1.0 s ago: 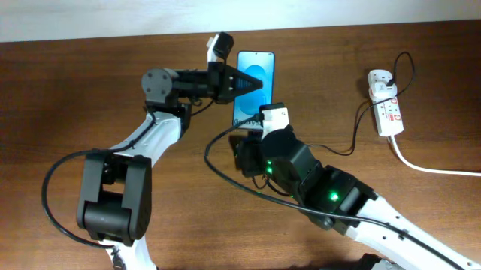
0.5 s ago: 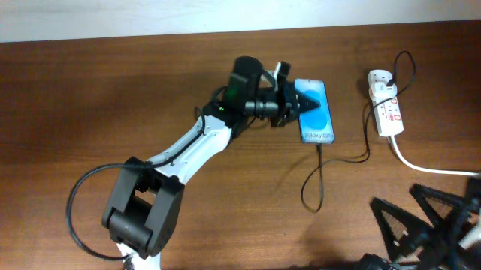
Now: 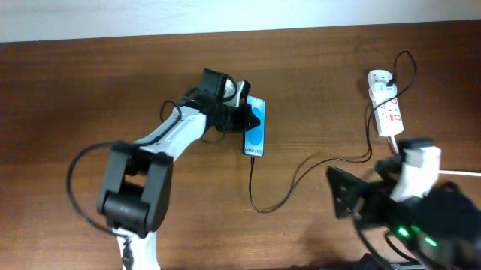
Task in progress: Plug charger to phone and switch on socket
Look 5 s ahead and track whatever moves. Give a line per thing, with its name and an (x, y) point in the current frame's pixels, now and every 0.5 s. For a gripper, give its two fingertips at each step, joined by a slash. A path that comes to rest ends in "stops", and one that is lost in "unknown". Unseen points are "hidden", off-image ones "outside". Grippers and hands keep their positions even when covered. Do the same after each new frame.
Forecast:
blue-screen smartphone: (254, 126) (252, 138) (250, 145) stops
robot's left gripper: (258, 121)/(259, 120) (256, 138)/(265, 136) (234, 144)/(262, 135) (160, 98)/(194, 87) (18, 63)/(79, 43) outside/(46, 63) outside/(46, 62) outside/(45, 64) outside/(6, 247) outside/(3, 264) outside/(65, 244)
robot's right gripper: (328, 169)/(374, 163) (304, 158)/(351, 154) (311, 168)/(359, 163) (353, 149)/(353, 149) (396, 103)/(397, 103) (392, 95)/(392, 95) (395, 97)/(395, 98) (393, 111)/(393, 111) outside outside outside

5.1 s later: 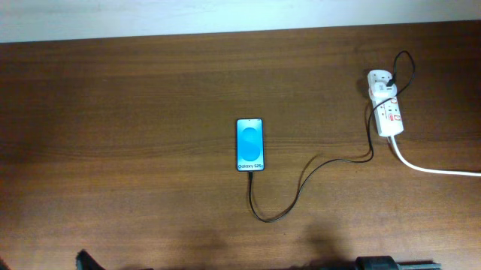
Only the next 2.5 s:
robot's left gripper: outside/(71, 245) (54, 175)/(110, 165) (97, 165)/(142, 159) (113, 174)/(153, 168) (116, 178)/(155, 171) (116, 178)/(155, 171)
robot's right gripper: outside (410, 157)/(451, 163) (361, 154)/(387, 166) stops

